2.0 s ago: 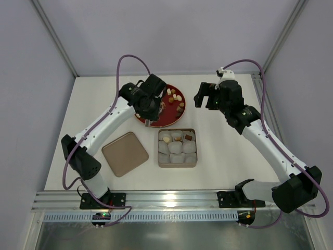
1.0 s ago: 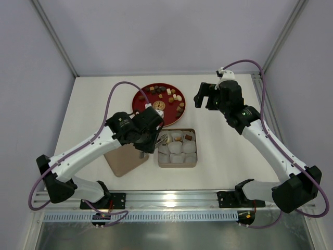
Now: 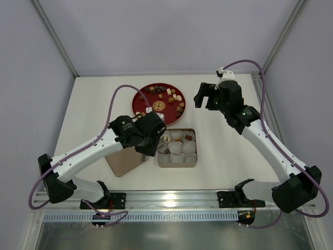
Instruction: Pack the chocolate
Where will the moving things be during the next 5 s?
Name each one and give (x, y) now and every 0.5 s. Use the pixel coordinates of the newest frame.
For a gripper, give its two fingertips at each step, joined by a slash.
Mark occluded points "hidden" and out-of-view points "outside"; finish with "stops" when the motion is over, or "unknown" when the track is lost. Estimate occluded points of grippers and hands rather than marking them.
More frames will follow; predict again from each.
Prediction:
metal tongs: (155, 149) (148, 129) (141, 109) (138, 98) (141, 99) (142, 101) (142, 101) (142, 102) (143, 102) (145, 103) (148, 103)
robot's left gripper: (149, 153)/(154, 154) (151, 141)/(157, 143) (136, 111)/(142, 112) (134, 104)/(141, 104) (138, 106)/(144, 106) (139, 108)/(145, 108) (139, 109)/(145, 109) (140, 110)/(145, 111) (141, 110)/(145, 110) (144, 111)/(147, 111) (146, 109)/(150, 110)

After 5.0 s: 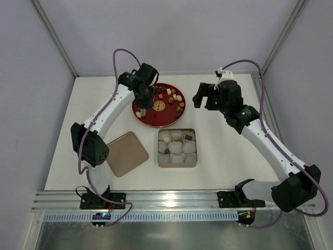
metal tongs: (148, 102) (153, 109) (158, 128) (160, 145) (164, 150) (166, 150) (167, 145) (158, 128) (140, 104) (138, 108) (138, 111)
red chocolate: hidden (160, 103) (169, 120) (171, 138) (173, 144) (174, 146) (172, 149) stops
robot's left gripper: (146, 109)/(150, 110) (151, 114)/(155, 114) (154, 133)/(158, 135) (155, 150)/(159, 151) (158, 153)/(163, 155) (159, 154)/(165, 156) (160, 151)/(165, 154) (153, 126)/(159, 127) (135, 109)/(142, 109) (134, 116)/(141, 116) (135, 118)/(141, 118)

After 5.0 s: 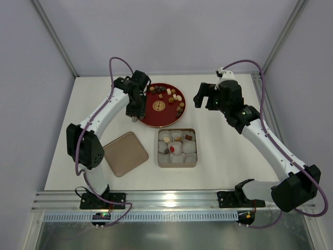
metal tongs: (138, 111) (139, 111) (139, 111) (140, 111) (140, 110) (145, 108) (158, 120) (174, 139) (179, 146) stops
robot's left gripper: (135, 118)/(141, 118) (136, 118)/(142, 119) (137, 118)/(142, 119) (137, 119)/(142, 119) (138, 119)/(142, 120) (141, 114)/(145, 114) (156, 120)/(160, 121) (169, 143)/(173, 145) (174, 150)/(178, 152) stops

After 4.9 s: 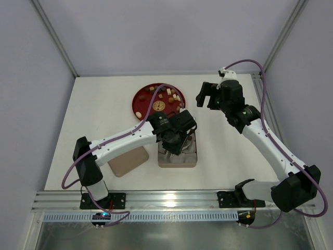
metal tongs: (180, 148) (180, 148) (178, 145) (170, 128) (114, 92) (111, 100) (110, 102) stops
robot's left gripper: (174, 152)/(178, 154) (174, 152)/(179, 154) (173, 151)/(178, 154) (164, 131)/(170, 132) (113, 99)/(119, 97) (111, 107)/(117, 105) (108, 109)/(116, 106) (106, 110)/(118, 106) (104, 104)/(116, 100) (106, 106)/(116, 102) (124, 131)/(133, 128)

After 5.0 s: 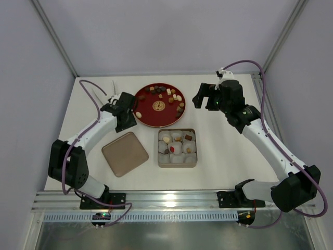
robot's left gripper: (122, 129)/(131, 125) (136, 138)/(143, 135) (138, 140)/(144, 137) (139, 141)/(142, 140) (140, 141)/(140, 141) (137, 137)/(144, 136) (135, 150)/(139, 150) (139, 151)/(142, 151) (145, 146)/(145, 146) (148, 140)/(148, 140) (146, 138)/(147, 138)
robot's right gripper: (194, 99)/(211, 100) (194, 99)/(211, 100) (194, 99)/(211, 100) (194, 99)/(211, 100) (192, 100)/(209, 101) (188, 108)/(204, 108) (186, 114)/(201, 114) (186, 116)/(201, 116) (186, 117)/(201, 117) (180, 128)/(194, 126) (170, 135)/(184, 133)

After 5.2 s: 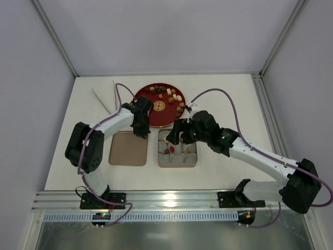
tan square lid: (129, 148) (129, 148) (129, 148) (129, 148) (129, 149) (129, 149) (131, 151) (132, 149) (134, 146) (135, 144) (136, 142)
robot's left gripper: (146, 138)/(146, 138) (138, 136)/(138, 136) (118, 131)/(118, 131) (118, 134)/(118, 134) (120, 133)/(120, 133) (120, 133)/(120, 133) (120, 133)/(120, 133) (116, 141)/(122, 139) (114, 148)/(123, 143) (114, 149)/(123, 144) (117, 146)/(125, 141)
robot's right gripper: (167, 138)/(181, 136) (156, 140)/(169, 138) (147, 138)/(155, 137) (146, 141)/(152, 140) (147, 142)/(151, 141) (149, 142)/(150, 142) (149, 141)/(149, 141) (147, 137)/(147, 137) (150, 134)/(150, 134) (150, 129)/(150, 129) (150, 128)/(151, 128)

